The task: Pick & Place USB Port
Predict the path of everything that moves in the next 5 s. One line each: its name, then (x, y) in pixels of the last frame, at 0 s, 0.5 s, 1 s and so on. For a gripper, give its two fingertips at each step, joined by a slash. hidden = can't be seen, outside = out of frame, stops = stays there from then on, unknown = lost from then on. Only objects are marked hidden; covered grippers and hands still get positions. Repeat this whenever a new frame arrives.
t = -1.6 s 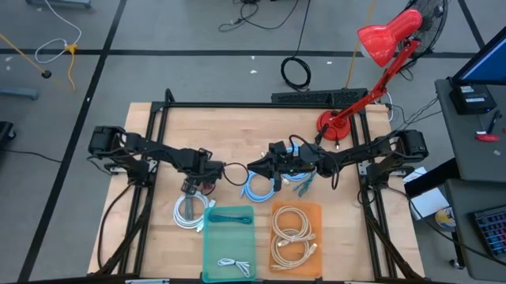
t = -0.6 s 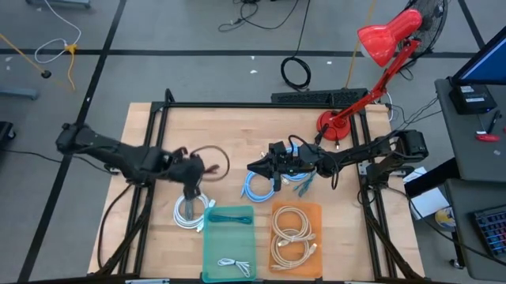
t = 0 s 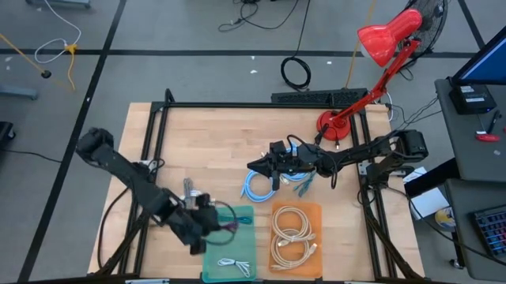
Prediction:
maroon USB cable: (218, 226) (225, 228) (230, 229) (229, 226) (229, 226) (229, 229) (229, 230) (229, 230) (229, 227) (229, 223) (229, 222)
robot's left gripper: (221, 227)/(221, 228) (231, 232)/(231, 233) (229, 227)/(228, 228) (227, 226)/(227, 227) (227, 224)/(227, 228) (229, 223)/(228, 231) (228, 237)/(228, 238) (229, 239)/(229, 239) (229, 234)/(229, 234) (231, 226)/(231, 226) (230, 226)/(230, 226)

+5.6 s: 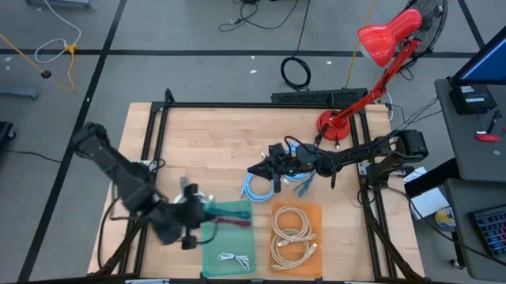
coiled light blue cable: (294, 163) (294, 163) (294, 163) (294, 163) (294, 163) (293, 165) (292, 168) (292, 169) (292, 169) (293, 171) (293, 174)
robot's left gripper: (216, 218)/(216, 219) (205, 218)/(205, 218) stops
robot's right gripper: (247, 170)/(247, 170) (252, 210)/(252, 210) (254, 199)/(254, 199) (271, 167)/(272, 163) (288, 168)/(292, 159) (292, 173)/(295, 164) (286, 179)/(288, 171) (282, 175)/(284, 167) (288, 180)/(290, 171) stops

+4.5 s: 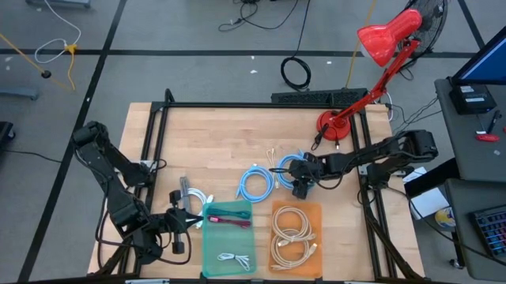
coiled light blue cable: (293, 171) (293, 174) (293, 176) (293, 176) (292, 175) (290, 173) (290, 173) (290, 174) (290, 174) (286, 170) (282, 167)
robot's right gripper: (291, 182)/(294, 173) (288, 182)/(291, 174) (287, 185)/(290, 177) (301, 171)/(308, 166) (304, 169)/(312, 164) (301, 169)/(308, 164) (299, 168)/(306, 163) (295, 170)/(303, 165) (300, 165)/(303, 163) (288, 160)/(291, 157) (286, 152)/(288, 151)

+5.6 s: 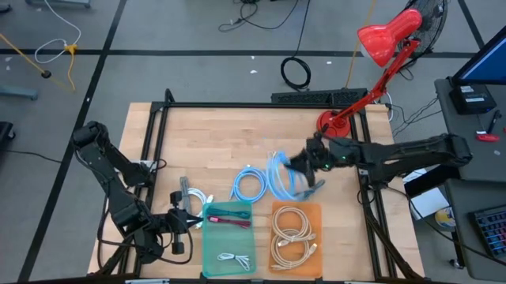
coiled light blue cable: (284, 176) (294, 218) (302, 253) (300, 259) (298, 262) (296, 255) (296, 252) stops
robot's right gripper: (284, 164)/(284, 162) (298, 216)/(297, 213) (300, 242)/(300, 239) (296, 239)/(296, 236) (297, 248)/(297, 245) (297, 239)/(298, 235) (300, 238)/(300, 235) (295, 238)/(296, 232) (290, 244)/(292, 232) (269, 230)/(273, 215) (249, 216)/(254, 201)

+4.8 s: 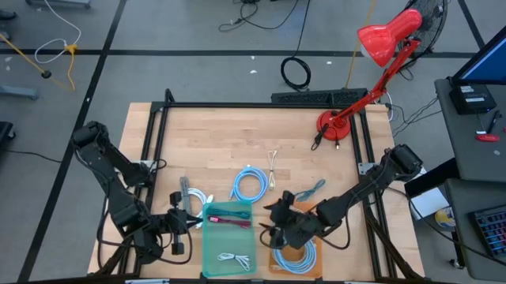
robot's left gripper: (204, 220)/(204, 220) (203, 221)/(203, 221) (203, 221)/(203, 221) (203, 221)/(203, 221) (199, 210)/(199, 210) (170, 180)/(170, 180) (172, 175)/(175, 183) (179, 175)/(184, 183) (174, 189)/(179, 197) (178, 201)/(183, 207) (176, 192)/(182, 197)
robot's right gripper: (259, 223)/(264, 209) (238, 193)/(243, 179) (227, 170)/(231, 159) (225, 132)/(230, 125) (220, 164)/(223, 158) (214, 169)/(217, 162) (215, 176)/(217, 169) (215, 188)/(216, 180) (215, 196)/(216, 187) stops

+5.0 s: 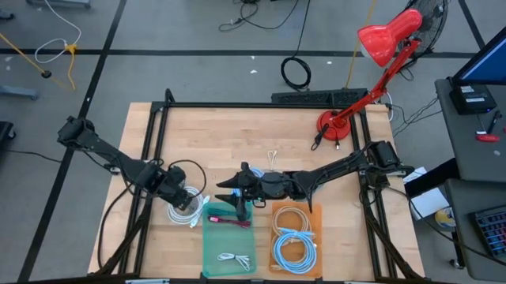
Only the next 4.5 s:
gray USB cable: (183, 196) (183, 196) hidden hidden hidden (184, 184) (194, 199) (216, 213) (232, 215) (233, 215)
robot's left gripper: (176, 192)/(182, 197) (181, 187)/(179, 196) (180, 188)/(178, 196) (183, 186)/(182, 192) (183, 186)/(183, 186) (188, 184)/(188, 184) (200, 200)/(200, 200) (219, 222)/(219, 223) (222, 222)/(222, 223) (221, 227)/(221, 228)
robot's right gripper: (215, 195)/(217, 185) (215, 194)/(217, 185) (215, 194)/(217, 184) (215, 194)/(217, 184) (215, 194)/(217, 184) (215, 193)/(217, 184) (246, 177)/(252, 168) (287, 182)/(295, 174) (287, 177)/(295, 169) (287, 177)/(295, 169)

